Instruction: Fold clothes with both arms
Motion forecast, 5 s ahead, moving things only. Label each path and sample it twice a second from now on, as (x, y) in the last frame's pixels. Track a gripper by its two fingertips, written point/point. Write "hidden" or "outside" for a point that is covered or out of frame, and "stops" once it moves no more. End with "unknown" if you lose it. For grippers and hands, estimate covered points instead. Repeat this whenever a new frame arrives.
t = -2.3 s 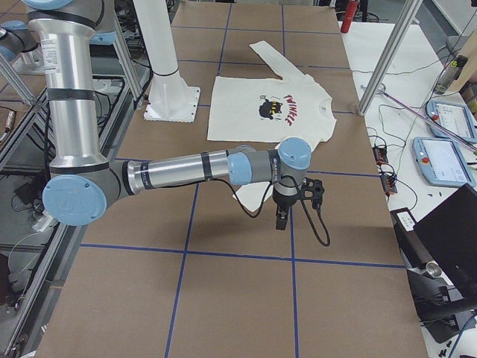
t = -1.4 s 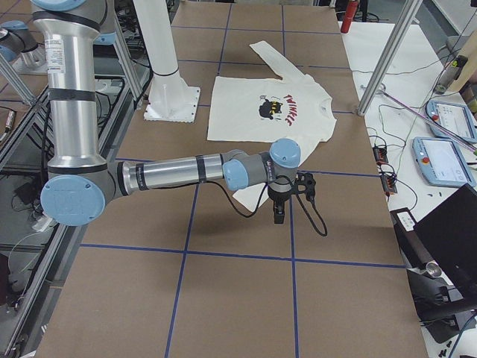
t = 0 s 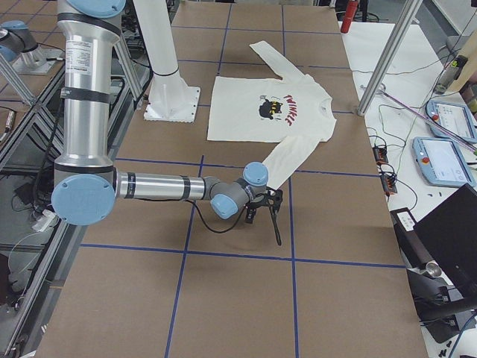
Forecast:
white long-sleeved printed shirt: (273, 116) (273, 116) (273, 116) (273, 116) (273, 115) (272, 111) (271, 108) stops
robot's right gripper: (255, 204)/(251, 220) (256, 204)/(252, 218) (256, 203)/(252, 215) (253, 208)/(252, 211) (260, 184)/(260, 184) (281, 119)/(281, 119) (290, 72)/(289, 72) (289, 61)/(289, 62) (289, 59)/(289, 59) (289, 62)/(289, 62) (291, 58)/(288, 66)

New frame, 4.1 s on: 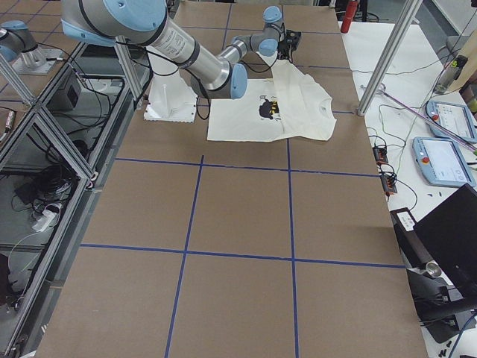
robot's left gripper: outside outside (285, 1)/(280, 6) (279, 18)/(276, 23) (270, 31)/(268, 36) (265, 37)/(263, 41) (264, 40)/(262, 43) stops
robot's right gripper: (288, 59)/(288, 59) (289, 62)/(289, 63) (291, 54)/(287, 66) (294, 62)/(287, 77) (298, 74)/(292, 91) (298, 78)/(291, 95) (297, 79)/(291, 96) (297, 79)/(290, 96) stops

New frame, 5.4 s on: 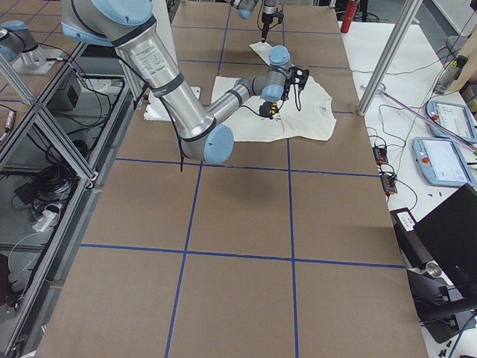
robot's left gripper: (264, 40)/(263, 44) (264, 41)/(263, 44) (263, 42)/(263, 43) (264, 42)/(263, 43) (262, 41)/(261, 44) (262, 41)/(260, 44) (263, 42)/(261, 45) (262, 44)/(262, 44) (263, 43)/(263, 43) (273, 49)/(274, 49) (292, 69)/(293, 69)
robot's right gripper: (294, 82)/(287, 99) (294, 82)/(287, 98) (294, 83)/(287, 99) (293, 83)/(287, 99) (293, 83)/(287, 99) (292, 83)/(286, 99) (292, 83)/(285, 99) (292, 83)/(285, 99) (291, 84)/(285, 100) (294, 101)/(288, 119) (297, 124)/(293, 143)

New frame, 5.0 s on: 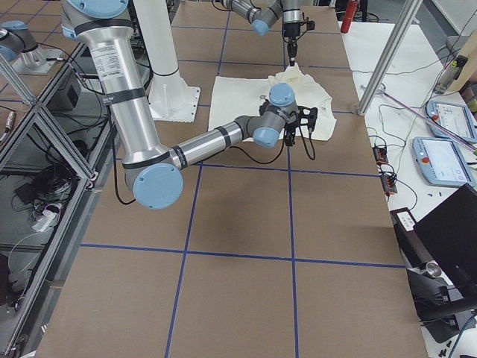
robot's left gripper: (292, 67)/(292, 67) (293, 98)/(293, 98) (277, 120)/(277, 120) (277, 123)/(277, 124) (272, 101)/(274, 103) (268, 77)/(268, 79) stops
robot's right gripper: (297, 123)/(293, 142) (295, 127)/(292, 147) (293, 129)/(290, 148) (293, 129)/(289, 148) (279, 125)/(271, 143) (242, 119)/(232, 133) (221, 125)/(211, 137) (214, 131)/(205, 141) (212, 135)/(204, 143) (210, 136)/(206, 141) (208, 136)/(208, 136)

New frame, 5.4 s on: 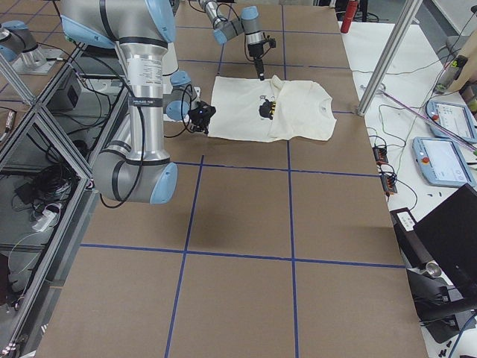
white long-sleeved printed shirt: (270, 109) (269, 109) (268, 109) (268, 109) (265, 109) (263, 108) (266, 108) (277, 109) (285, 109) (290, 108) (294, 108)
robot's left gripper: (261, 78)/(263, 81) (231, 76)/(234, 80) (219, 76)/(222, 81) (214, 77)/(216, 82) (215, 80)/(216, 81) (213, 75)/(213, 76) (211, 72)/(211, 72) (242, 64)/(242, 65) (276, 63)/(276, 63) (297, 67)/(297, 67) (306, 73)/(306, 73)
robot's right gripper: (207, 134)/(207, 134) (203, 133)/(203, 134) (201, 132)/(201, 132) (201, 131)/(201, 132) (201, 131)/(201, 131) (200, 130)/(200, 131) (203, 124)/(203, 124) (235, 118)/(235, 118) (285, 126)/(285, 126) (314, 130)/(314, 130) (323, 130)/(323, 130)

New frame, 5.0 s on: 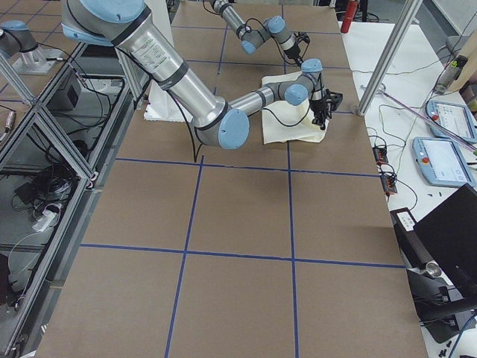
white long-sleeved printed shirt: (294, 108) (295, 109) (295, 110) (295, 110) (295, 110) (295, 110) (295, 110) (295, 110) (274, 116) (249, 123) (233, 128)
robot's left gripper: (306, 73)/(306, 73) (307, 74)/(307, 74) (311, 68)/(313, 70) (316, 60)/(319, 61) (316, 59)/(318, 60) (315, 60)/(317, 61) (313, 60)/(316, 62) (313, 60)/(316, 62) (314, 60)/(316, 61) (313, 62)/(315, 62) (304, 65)/(305, 65)
robot's right gripper: (323, 130)/(323, 130) (321, 133)/(321, 133) (319, 134)/(319, 134) (310, 127)/(308, 131) (299, 128)/(295, 135) (279, 129)/(271, 138) (273, 135)/(266, 143) (270, 140)/(268, 143) (262, 135)/(262, 135) (207, 121)/(206, 122) (187, 111)/(182, 117)

